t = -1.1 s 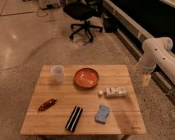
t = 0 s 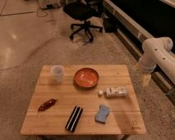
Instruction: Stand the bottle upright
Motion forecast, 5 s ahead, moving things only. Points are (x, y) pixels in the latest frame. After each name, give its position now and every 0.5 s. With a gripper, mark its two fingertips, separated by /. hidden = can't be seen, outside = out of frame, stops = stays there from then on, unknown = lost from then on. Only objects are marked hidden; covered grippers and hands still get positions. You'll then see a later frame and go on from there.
robot's right gripper: (143, 86)/(134, 70) (143, 86)/(134, 70) (143, 86)/(134, 70) (143, 86)/(133, 70) (132, 90)/(122, 75) (122, 94)/(112, 79) (116, 96)/(106, 81) (114, 99)/(104, 85) (111, 98)/(102, 87) (112, 94)/(109, 91) (113, 92)/(113, 91)

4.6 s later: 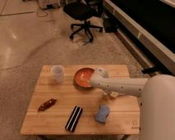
clear plastic bottle with white cap: (116, 92) (117, 92) (119, 93) (114, 91) (111, 90) (110, 89) (110, 88) (108, 87) (107, 87) (105, 89) (107, 90)
robot's right gripper: (113, 94)/(110, 91) (113, 92)/(113, 91) (112, 92)/(111, 91) (110, 91)/(109, 90) (105, 88)/(105, 87) (106, 87)/(105, 86) (107, 83)/(107, 82) (108, 82)/(108, 81) (105, 84)/(105, 79) (106, 92)/(104, 76) (107, 95)/(104, 77)

